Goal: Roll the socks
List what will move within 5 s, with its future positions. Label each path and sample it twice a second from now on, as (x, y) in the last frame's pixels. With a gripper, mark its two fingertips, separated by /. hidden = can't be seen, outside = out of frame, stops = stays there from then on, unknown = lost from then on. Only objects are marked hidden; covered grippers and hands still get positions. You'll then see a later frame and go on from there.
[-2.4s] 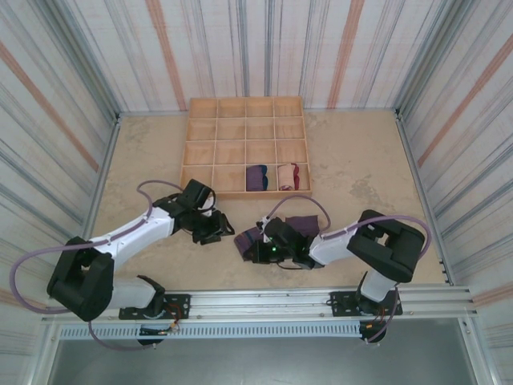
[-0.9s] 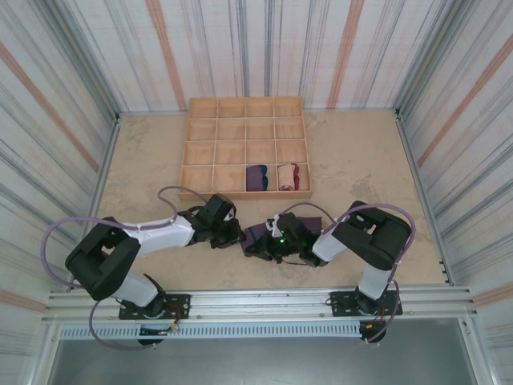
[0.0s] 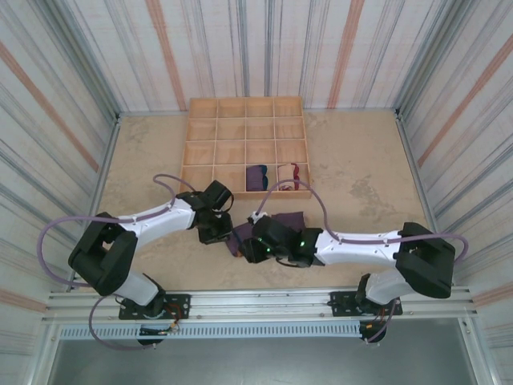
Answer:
purple sock with beige toe: (268, 230) (270, 232) (269, 232) (273, 232) (280, 231) (286, 231) (290, 233) (295, 234) (297, 235) (298, 235) (287, 234)
robot's left gripper: (227, 239)/(228, 238) (226, 242)/(228, 242) (226, 244)/(227, 243) (216, 241)/(229, 237) (213, 240)/(226, 235) (224, 241)/(236, 236) (239, 242)/(248, 239) (247, 242)/(256, 240) (254, 240)/(261, 238) (262, 238)/(263, 238) (248, 237)/(250, 237)
robot's right gripper: (241, 249)/(254, 244) (229, 266)/(241, 251) (229, 255)/(233, 250) (239, 256)/(239, 255) (245, 252)/(246, 251) (252, 250)/(253, 250) (259, 252)/(259, 252) (263, 250)/(263, 251) (264, 249)/(264, 250) (264, 248)/(264, 249) (253, 243)/(258, 254)

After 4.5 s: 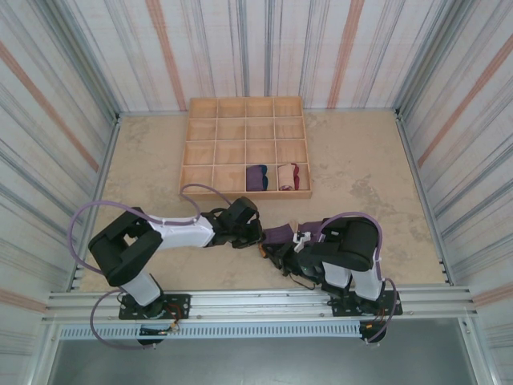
purple sock with beige toe: (298, 235) (287, 234) (264, 230) (255, 229) (252, 229) (250, 230) (249, 231) (252, 233) (254, 232) (256, 230) (258, 228)
robot's left gripper: (262, 238)/(264, 238) (248, 237)/(250, 237) (229, 235)/(231, 235) (223, 245)/(224, 244) (222, 252)/(223, 251) (220, 252)/(221, 251) (220, 254)/(222, 253) (223, 255)/(224, 254) (222, 256)/(224, 255) (207, 257)/(221, 247) (208, 257)/(220, 249)
robot's right gripper: (264, 248)/(264, 249) (254, 243)/(258, 254) (258, 243)/(272, 254) (256, 223)/(273, 230) (245, 241)/(263, 233) (242, 275)/(255, 256) (230, 282)/(236, 264) (228, 273)/(232, 259) (230, 265)/(230, 265) (230, 262)/(231, 261) (238, 249)/(239, 249)

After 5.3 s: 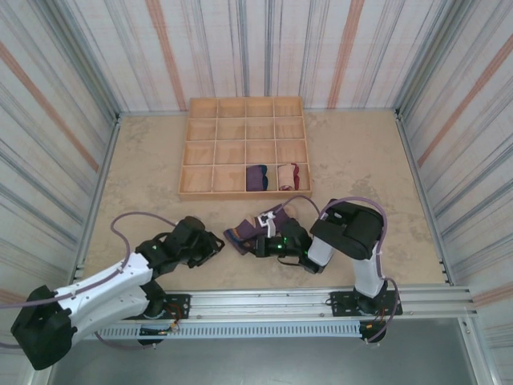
purple sock with beige toe: (261, 227) (261, 227) (260, 226) (257, 228) (253, 231) (250, 233) (249, 235) (248, 235) (248, 233) stops
robot's left gripper: (213, 251)/(223, 243) (218, 246)/(227, 239) (222, 244)/(235, 237) (232, 238)/(235, 236) (223, 242)/(225, 241) (220, 245)/(222, 244) (220, 247)/(221, 246) (214, 247)/(223, 243) (201, 250)/(218, 239) (202, 256)/(216, 246) (210, 250)/(222, 241)
robot's right gripper: (240, 245)/(241, 245) (245, 247)/(245, 248) (245, 247)/(246, 247) (245, 247)/(246, 247) (245, 256)/(259, 251) (230, 267)/(242, 251) (226, 265)/(234, 251) (228, 259)/(229, 257) (229, 256)/(230, 255) (232, 250)/(233, 249) (231, 248)/(232, 248)

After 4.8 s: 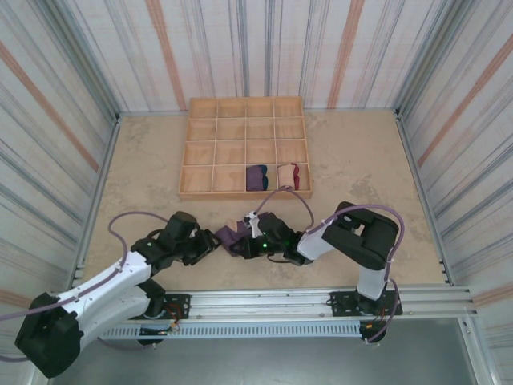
purple sock with beige toe: (249, 229) (249, 229) (249, 229) (247, 231) (244, 234) (244, 237) (244, 238) (239, 240) (240, 235) (241, 230) (244, 227)
robot's left gripper: (208, 251)/(221, 242) (212, 245)/(224, 237) (220, 240)/(225, 236) (221, 239)/(223, 238) (219, 244)/(221, 243) (221, 247)/(223, 246) (217, 248)/(225, 243) (203, 248)/(220, 235) (202, 249)/(218, 235) (201, 257)/(217, 243) (206, 248)/(219, 237)
robot's right gripper: (232, 249)/(233, 249) (231, 248)/(232, 248) (231, 247)/(232, 248) (233, 248)/(242, 249) (228, 266)/(245, 252) (223, 269)/(233, 253) (227, 257)/(228, 257) (218, 261)/(219, 260) (218, 264)/(219, 263) (227, 246)/(228, 245) (236, 242)/(237, 243)

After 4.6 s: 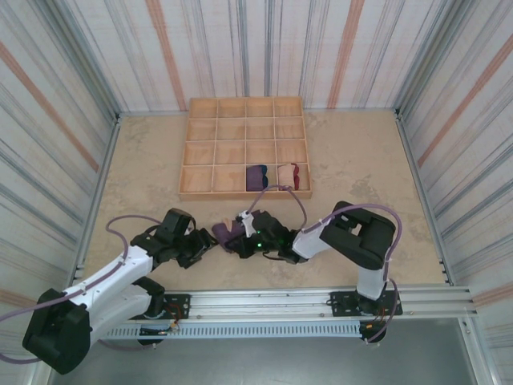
purple sock with beige toe: (241, 229) (245, 226) (248, 224) (249, 223) (245, 228) (242, 234) (240, 237) (238, 241) (237, 239) (237, 231) (239, 228)
robot's left gripper: (202, 256)/(217, 243) (209, 248)/(221, 238) (219, 240)/(233, 230) (231, 230)/(234, 228) (225, 234)/(228, 233) (220, 242)/(223, 241) (219, 244)/(222, 242) (214, 245)/(225, 238) (208, 245)/(223, 234) (205, 249)/(220, 237) (205, 248)/(219, 236)
robot's right gripper: (228, 245)/(229, 244) (238, 242)/(238, 242) (241, 240)/(242, 241) (242, 238)/(246, 242) (239, 244)/(255, 243) (226, 265)/(240, 250) (226, 259)/(234, 249) (226, 256)/(226, 255) (222, 256)/(223, 255) (227, 247)/(228, 246) (233, 242)/(234, 242)

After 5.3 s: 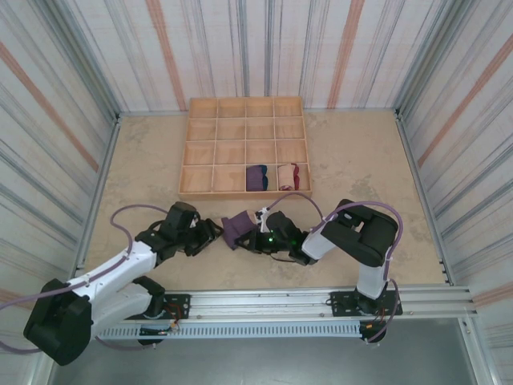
purple sock with beige toe: (240, 226) (242, 226) (244, 225) (231, 237) (228, 238) (228, 238) (230, 235) (224, 232) (226, 232) (228, 232) (230, 233)
robot's left gripper: (209, 241)/(223, 231) (220, 234)/(229, 228) (227, 229)/(229, 227) (215, 239)/(218, 237) (213, 244)/(215, 242) (212, 244)/(215, 243) (203, 252)/(218, 241) (199, 250)/(213, 236) (202, 251)/(214, 239) (210, 240)/(222, 230) (221, 230)/(222, 229)
robot's right gripper: (238, 243)/(238, 244) (239, 243)/(239, 243) (242, 241)/(247, 244) (237, 253)/(254, 245) (215, 260)/(230, 245) (220, 254)/(225, 248) (225, 248)/(225, 248) (228, 241)/(229, 241) (232, 240)/(232, 241) stops

